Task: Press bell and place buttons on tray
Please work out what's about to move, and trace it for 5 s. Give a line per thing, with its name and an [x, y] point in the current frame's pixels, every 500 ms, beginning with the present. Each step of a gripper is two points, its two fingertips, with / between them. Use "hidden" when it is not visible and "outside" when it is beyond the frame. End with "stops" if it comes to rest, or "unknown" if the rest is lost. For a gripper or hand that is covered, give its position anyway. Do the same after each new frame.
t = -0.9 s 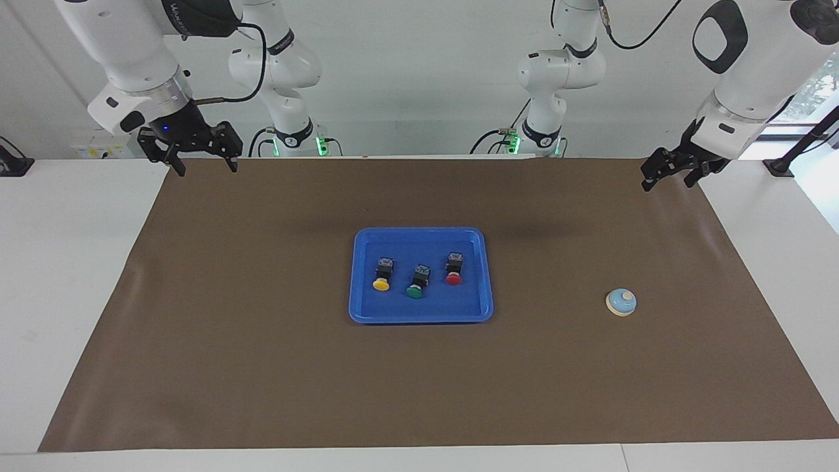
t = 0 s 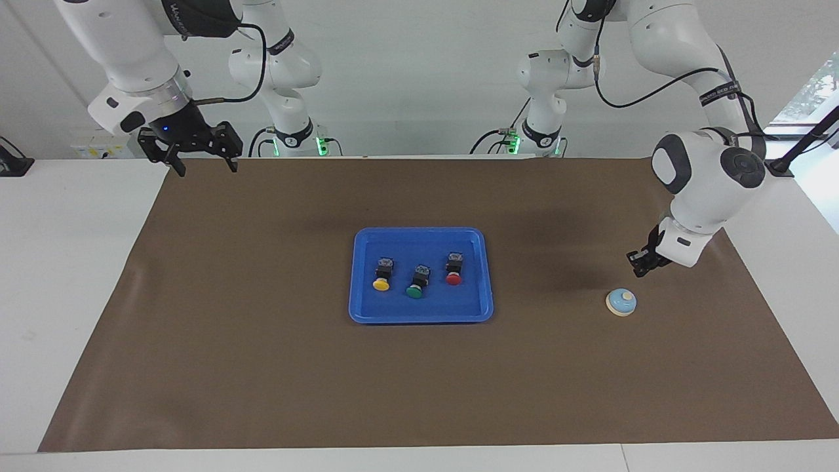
robot's left gripper: [641, 269]/[641, 269] [636, 280]/[636, 280] [635, 285]/[636, 285] [636, 287]/[636, 287] [635, 287]/[635, 287] [630, 288]/[631, 288] [629, 289]/[629, 289] [631, 287]/[631, 287] [651, 256]/[665, 252] [654, 202]/[691, 194] [644, 195]/[681, 187]

